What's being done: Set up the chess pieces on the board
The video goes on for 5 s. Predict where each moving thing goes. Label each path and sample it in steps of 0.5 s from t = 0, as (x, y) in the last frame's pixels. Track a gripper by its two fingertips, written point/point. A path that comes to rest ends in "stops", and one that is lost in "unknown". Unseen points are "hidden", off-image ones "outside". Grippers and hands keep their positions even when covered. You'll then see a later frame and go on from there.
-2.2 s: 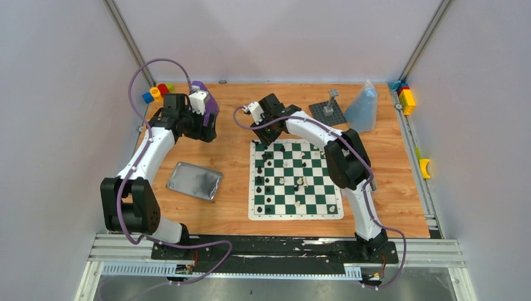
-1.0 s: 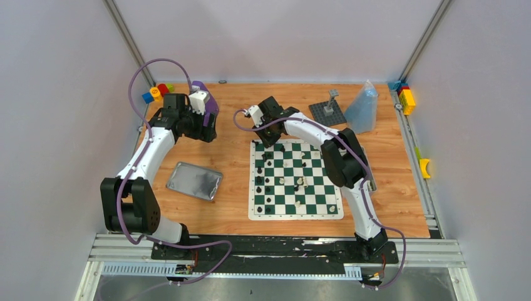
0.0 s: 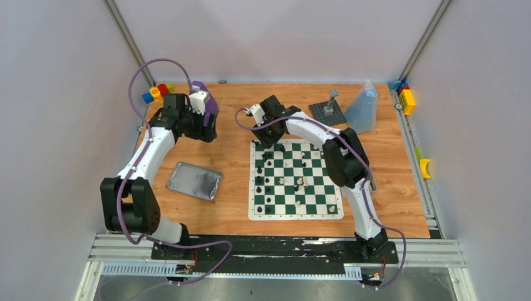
black bishop: (282, 148) (282, 148) (282, 148) (282, 148) (279, 148) (270, 149) (262, 154) (260, 159) stops
robot's right gripper: (266, 146)/(272, 140) (280, 138)/(286, 132) (283, 146)/(289, 140) (282, 148)/(286, 144) (282, 145)/(283, 144) (272, 148)/(273, 147) (256, 152)/(257, 151) (256, 156)/(257, 154) (257, 156)/(258, 154) (258, 158)/(259, 156) (257, 161)/(261, 156)

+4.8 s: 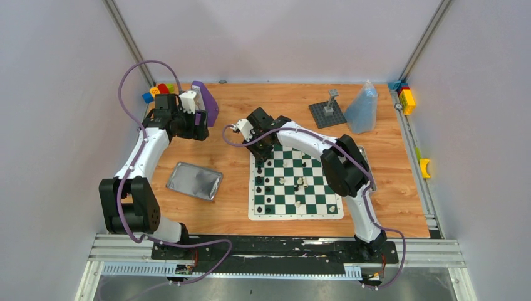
robot's right gripper: (258, 159)/(260, 157) (258, 158)/(263, 151) (262, 151)/(266, 146) (261, 153)/(266, 148) (261, 154)/(265, 150) stops

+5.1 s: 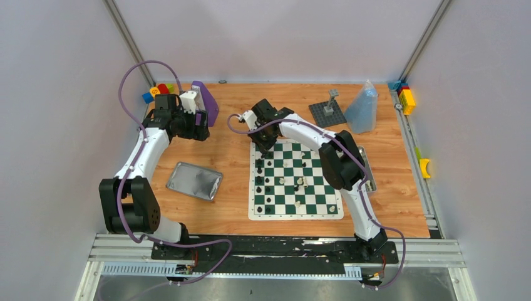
black knight: (264, 154) (261, 149) (267, 134) (265, 129) (265, 128) (265, 128) (264, 129) (261, 134) (257, 142) (259, 149) (260, 152)
robot's left gripper: (189, 131)/(209, 134) (195, 131)/(213, 134) (227, 126)/(239, 128) (257, 133)/(264, 130) (261, 132)/(265, 129) (264, 131)/(265, 129) (265, 130)/(265, 130) (258, 130)/(258, 130) (256, 143)/(256, 143) (261, 151)/(261, 151) (260, 153)/(260, 153)
robot's right gripper: (262, 152)/(263, 151) (262, 146)/(263, 145) (268, 130)/(269, 130) (265, 124)/(266, 124) (265, 125)/(266, 125) (264, 125)/(265, 125) (264, 125)/(266, 125) (274, 118)/(282, 117) (307, 124)/(315, 123) (312, 128)/(320, 126) (311, 128)/(319, 126)

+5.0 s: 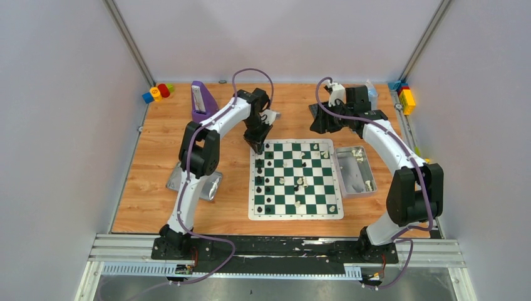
robot's left gripper: (260, 153)/(260, 153) (260, 154)/(260, 154) (259, 155)/(260, 155) (258, 154)/(260, 155) (258, 152)/(262, 154) (256, 141)/(265, 146) (251, 137)/(258, 143) (247, 134)/(252, 140) (225, 129)/(232, 133) (213, 136)/(221, 138) (212, 135)/(220, 137)
robot's right gripper: (311, 128)/(319, 126) (311, 129)/(318, 127) (311, 129)/(318, 127) (311, 130)/(318, 128) (310, 130)/(317, 128) (310, 130)/(317, 128) (310, 132)/(317, 130) (307, 135)/(314, 133) (276, 132)/(282, 126) (253, 142)/(259, 134) (254, 143)/(258, 135)

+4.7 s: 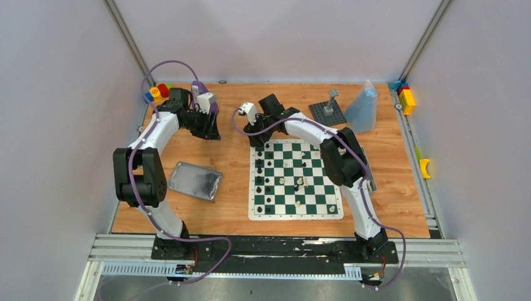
black rook: (255, 142) (255, 142) (255, 142) (255, 141) (250, 128) (248, 124) (248, 126) (248, 126) (248, 126) (252, 130) (258, 137)
robot's left gripper: (212, 136)/(220, 138) (213, 135)/(221, 137) (213, 134)/(221, 137) (214, 134)/(222, 136) (225, 125)/(233, 125) (237, 122)/(241, 119) (244, 127)/(247, 123) (249, 128)/(250, 125) (250, 126)/(250, 126) (249, 120)/(250, 120) (259, 130)/(260, 130)
robot's right gripper: (253, 144)/(257, 137) (255, 143)/(259, 136) (256, 145)/(258, 140) (256, 142)/(258, 139) (251, 127)/(253, 124) (250, 128)/(251, 125) (249, 129)/(250, 126) (249, 129)/(250, 126) (249, 129)/(250, 126) (257, 138)/(265, 127) (289, 137)/(298, 127)

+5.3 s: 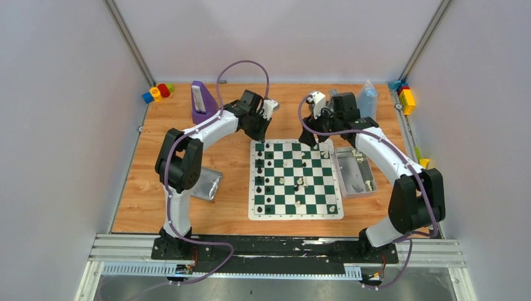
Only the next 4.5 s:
black pawn: (304, 164) (304, 164) (304, 164) (304, 164) (304, 164) (304, 164) (304, 164) (304, 164) (293, 155) (273, 165)
robot's left gripper: (262, 138)/(263, 139) (258, 140)/(260, 140) (261, 142)/(262, 143) (262, 145)/(263, 146) (261, 144)/(263, 145) (258, 146)/(262, 149) (256, 139)/(265, 146) (255, 131)/(265, 139) (238, 121)/(249, 129) (201, 115)/(218, 119)
robot's right gripper: (299, 140)/(309, 131) (299, 139)/(308, 131) (299, 140)/(309, 132) (299, 140)/(309, 132) (299, 141)/(309, 133) (302, 148)/(309, 141) (301, 162)/(306, 158) (302, 164)/(305, 162) (292, 152)/(293, 151) (271, 166)/(271, 164)

